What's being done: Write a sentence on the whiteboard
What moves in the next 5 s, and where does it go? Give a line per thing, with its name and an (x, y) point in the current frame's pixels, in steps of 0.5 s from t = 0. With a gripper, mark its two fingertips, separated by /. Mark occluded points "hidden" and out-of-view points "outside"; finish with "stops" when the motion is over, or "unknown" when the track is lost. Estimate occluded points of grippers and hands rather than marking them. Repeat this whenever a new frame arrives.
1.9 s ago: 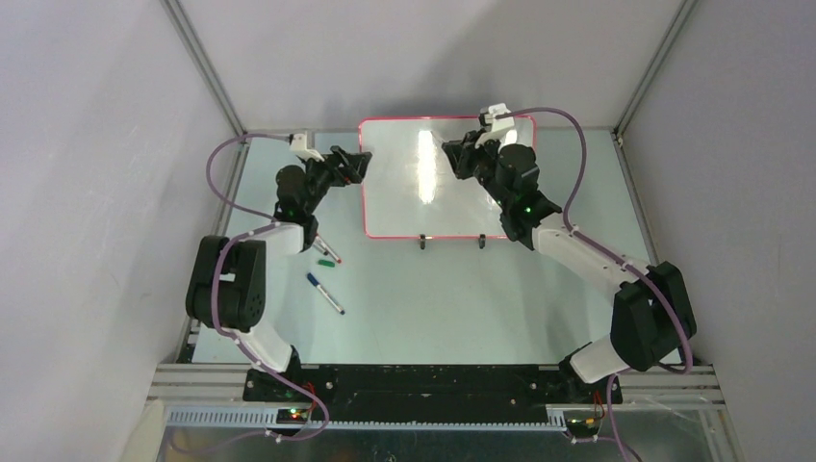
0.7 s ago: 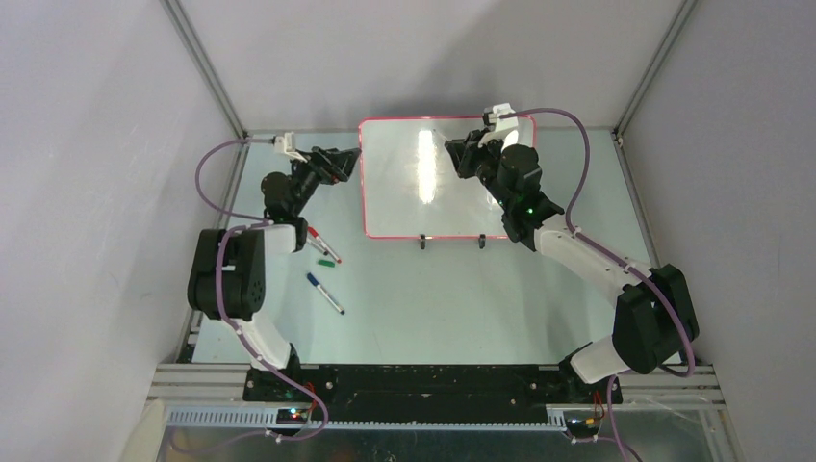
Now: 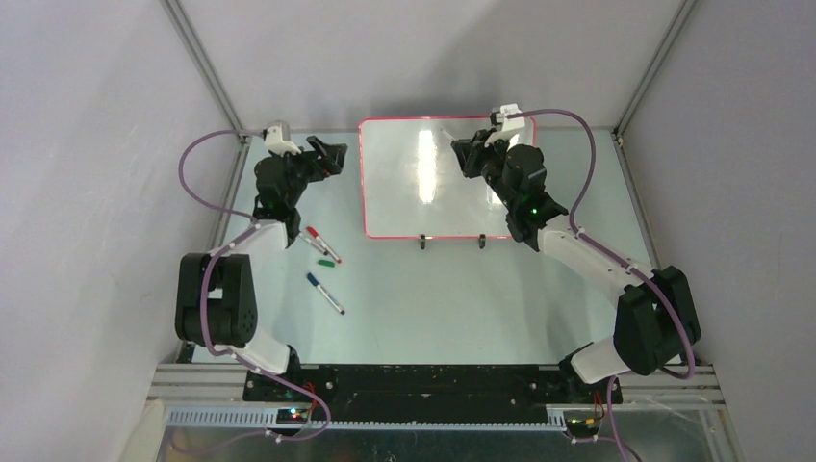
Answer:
robot's left gripper: (318, 151)/(344, 145) (310, 140)/(341, 137) (317, 153)/(343, 145) (308, 161)/(336, 145) (316, 163)/(345, 151) (329, 159)/(358, 153) (338, 160)/(362, 155) (349, 155)/(367, 149) (359, 153)/(372, 149) (368, 155)/(374, 153) (376, 174)/(383, 173)

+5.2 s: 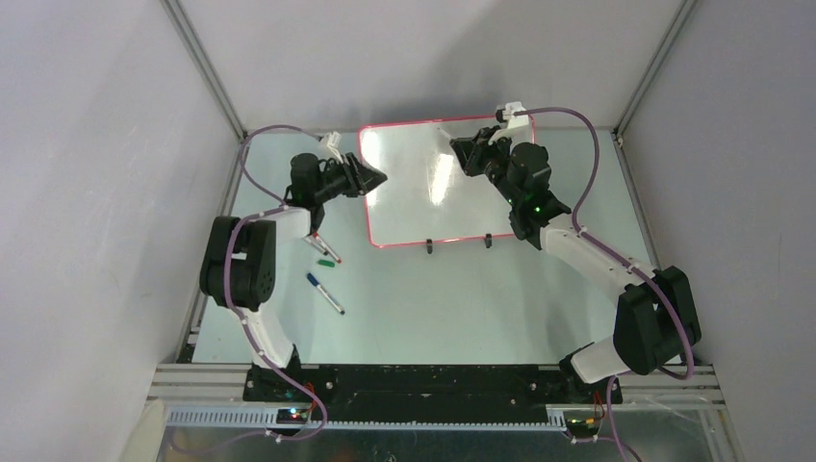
uncapped green-ink marker: (455, 140) (448, 144) (433, 140) (414, 141) (411, 126) (408, 106) (397, 127) (385, 135) hidden hidden hidden
robot's left gripper: (378, 177)/(386, 177) (367, 173)/(382, 173) (357, 170)/(372, 170) (351, 171)/(367, 171) (351, 176)/(367, 176) (353, 169)/(366, 168) (356, 170)/(365, 169) (365, 171)/(366, 171) stops
robot's right gripper: (455, 139)/(457, 139) (449, 143)/(451, 142) (432, 131)/(434, 131) (411, 139)/(413, 139) (404, 108)/(406, 108) (405, 106)/(407, 106) (392, 128)/(394, 127) (380, 129)/(382, 129) (381, 135)/(383, 134) (378, 140)/(380, 139) (378, 141)/(380, 141)

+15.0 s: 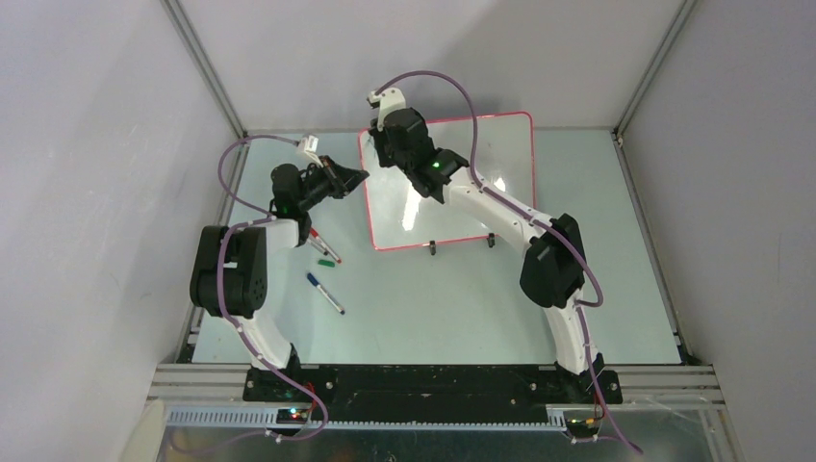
uncapped green-ink marker: hidden hidden hidden hidden (386, 153) (386, 157) (390, 161) (397, 166) (402, 168) stops
robot's right gripper: (379, 143)/(381, 142) (382, 142)/(384, 141) (387, 143)/(389, 142) (388, 147)/(390, 146) (386, 149)/(388, 149) (384, 151)/(386, 150) (393, 164)/(395, 163) (397, 165)/(399, 164) (404, 167)/(406, 166) stops

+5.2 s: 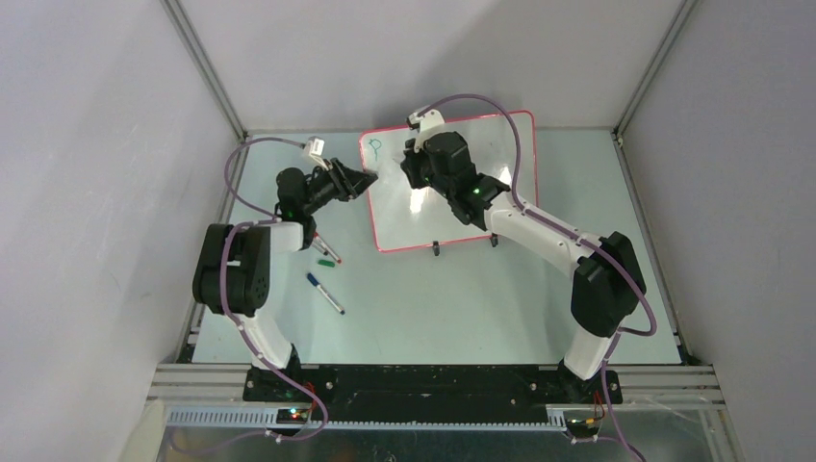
uncapped green-ink marker: (407, 165) (402, 146) (399, 145) (407, 153) (410, 150) (410, 146) (401, 148) (401, 160) (403, 157) stops
robot's right gripper: (405, 163)/(407, 162) (399, 143)/(401, 142) (393, 140)/(395, 139) (406, 145)/(409, 144) (411, 149)/(413, 149) (410, 146)/(412, 145) (398, 147)/(400, 146) (401, 157)/(403, 157) (403, 155)/(405, 154) stops

